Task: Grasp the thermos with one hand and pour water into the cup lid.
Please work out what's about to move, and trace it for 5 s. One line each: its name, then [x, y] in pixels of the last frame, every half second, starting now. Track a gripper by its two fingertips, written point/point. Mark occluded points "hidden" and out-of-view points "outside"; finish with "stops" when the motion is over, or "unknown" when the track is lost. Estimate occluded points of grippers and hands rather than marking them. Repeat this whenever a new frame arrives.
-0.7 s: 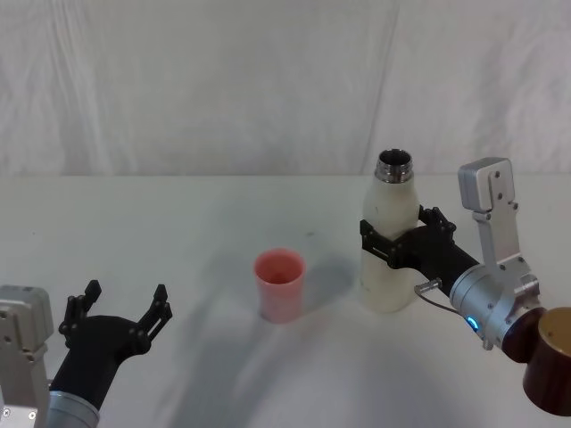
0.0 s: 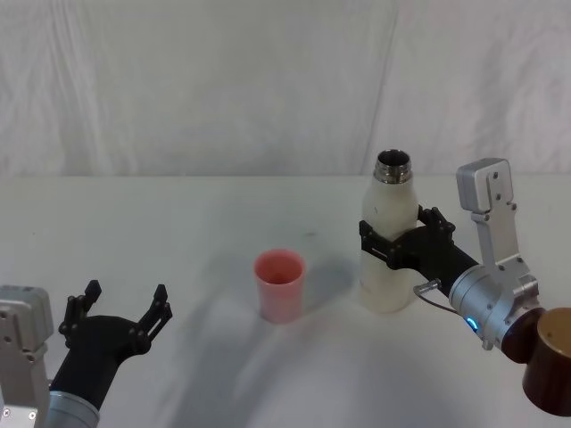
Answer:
robot's right gripper: [361, 214]/[407, 198] [360, 215]/[409, 198] [359, 215]/[409, 198] [359, 221]/[408, 204] [368, 233]/[417, 216] [374, 239]/[423, 222] [385, 256]/[435, 238] [410, 270]/[462, 255] [417, 265]/[472, 251] [405, 279]/[459, 261] [411, 276]/[467, 261]

